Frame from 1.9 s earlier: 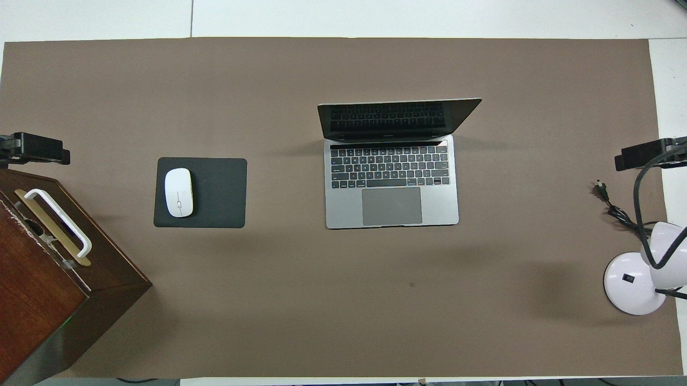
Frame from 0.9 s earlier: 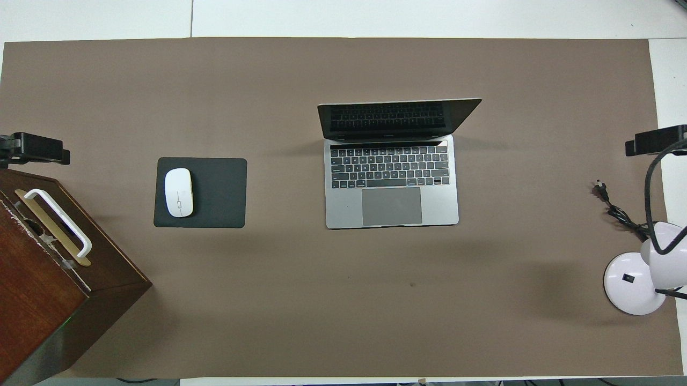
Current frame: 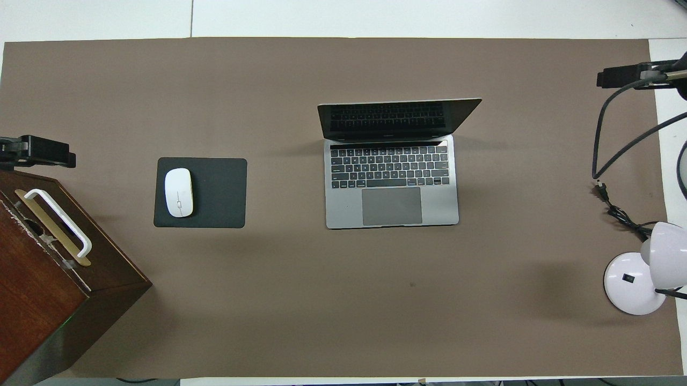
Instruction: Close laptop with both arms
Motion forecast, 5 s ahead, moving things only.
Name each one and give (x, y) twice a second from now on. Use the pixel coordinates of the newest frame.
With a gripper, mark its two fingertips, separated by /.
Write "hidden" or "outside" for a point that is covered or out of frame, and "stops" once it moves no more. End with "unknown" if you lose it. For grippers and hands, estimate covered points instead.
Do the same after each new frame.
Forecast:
robot's left gripper: (67, 160)/(8, 163) (48, 162)/(31, 163) (80, 149)/(79, 149) (173, 160)/(173, 160) (235, 181)/(235, 181) (283, 199)/(283, 199) (304, 202)/(303, 201) (323, 208)/(323, 208) (331, 211)/(331, 211) stops
robot's right gripper: (657, 71)/(601, 73) (638, 48)/(585, 50) (600, 43)/(556, 44) (540, 47)/(535, 47) (478, 65)/(478, 65) (437, 78)/(437, 78) (406, 86)/(406, 86) (413, 82)/(413, 82) (418, 86)/(417, 86) (422, 95)/(422, 95) (418, 117)/(418, 117)

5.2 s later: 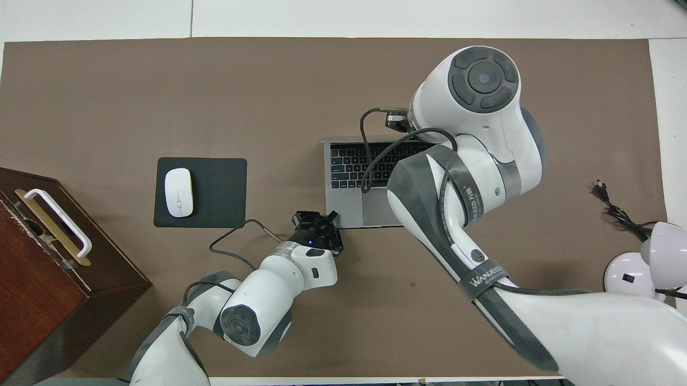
robot's right gripper: (414, 129)/(413, 129) (414, 155)/(413, 155) (414, 163)/(414, 163) (416, 166)/(415, 166) (414, 167)/(414, 167) (414, 167)/(413, 167) (413, 167)/(412, 167) (422, 144)/(421, 144) (482, 103)/(482, 103) (547, 98)/(531, 100) (666, 111)/(602, 121)

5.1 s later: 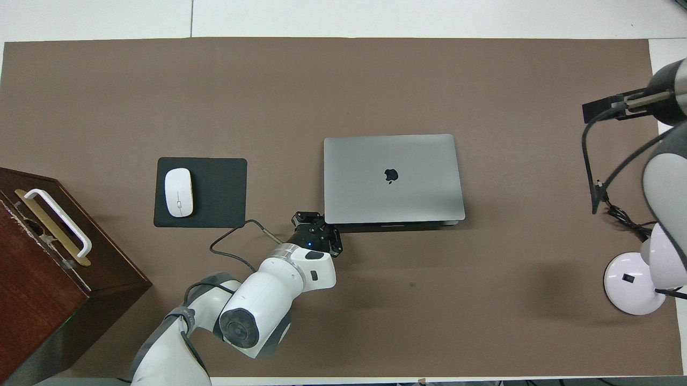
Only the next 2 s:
robot's left gripper: (333, 212)/(333, 212) (304, 220)/(303, 220) (245, 228)/(244, 227) (203, 226)/(197, 223) (153, 217)/(110, 201)
robot's right gripper: (671, 116)/(606, 126) (674, 146)/(612, 151) outside/(626, 178) outside/(638, 181) outside/(641, 185)

